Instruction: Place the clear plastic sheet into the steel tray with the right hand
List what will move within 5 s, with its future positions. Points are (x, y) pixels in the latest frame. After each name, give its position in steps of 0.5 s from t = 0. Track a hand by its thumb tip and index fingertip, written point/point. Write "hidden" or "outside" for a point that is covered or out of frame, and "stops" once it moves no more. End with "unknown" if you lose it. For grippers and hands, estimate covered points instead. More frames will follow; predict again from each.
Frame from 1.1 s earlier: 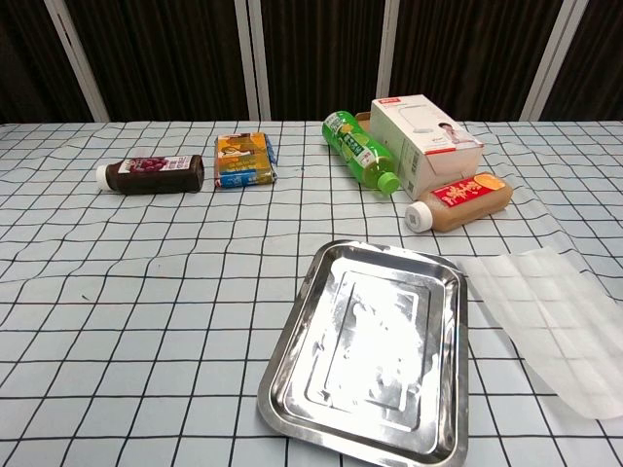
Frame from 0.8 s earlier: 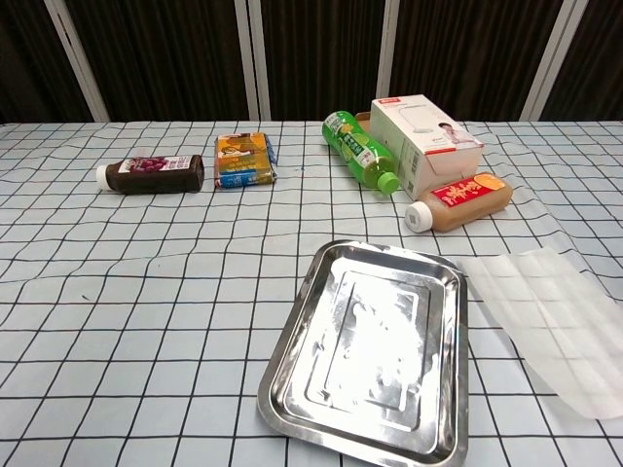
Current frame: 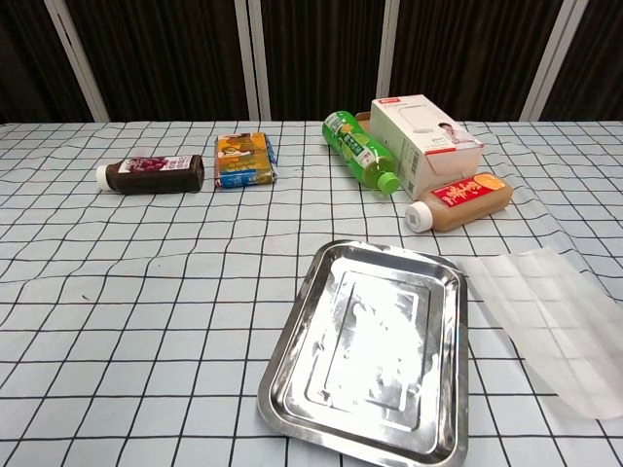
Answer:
translucent plastic sheet: (557, 327) (557, 327) (557, 327) (551, 320) (541, 308) (533, 251) (467, 270) (407, 310) (384, 320) (372, 325) (384, 329)
right robot hand: outside outside outside outside outside (599, 247)/(600, 241) (532, 256)/(531, 249) (480, 324)/(478, 318) (453, 357)/(450, 352) (437, 370)/(434, 364) (452, 371)/(449, 364)

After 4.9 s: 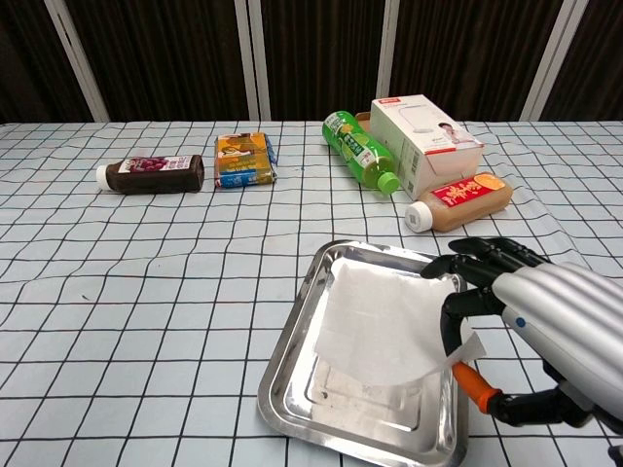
translucent plastic sheet: (387, 327) (372, 338) (375, 341) (384, 348) (384, 348) (384, 348) (379, 352) (371, 354) (374, 349) stops
right robot hand: (457, 366)/(454, 359) (433, 391)/(430, 383) (428, 387)/(412, 346) (423, 382)/(375, 261) (501, 361)/(413, 313) (481, 413)/(399, 385) (477, 435)/(397, 414) (464, 436)/(388, 416) (465, 424)/(392, 399) (463, 401)/(383, 363) (521, 323)/(444, 254)

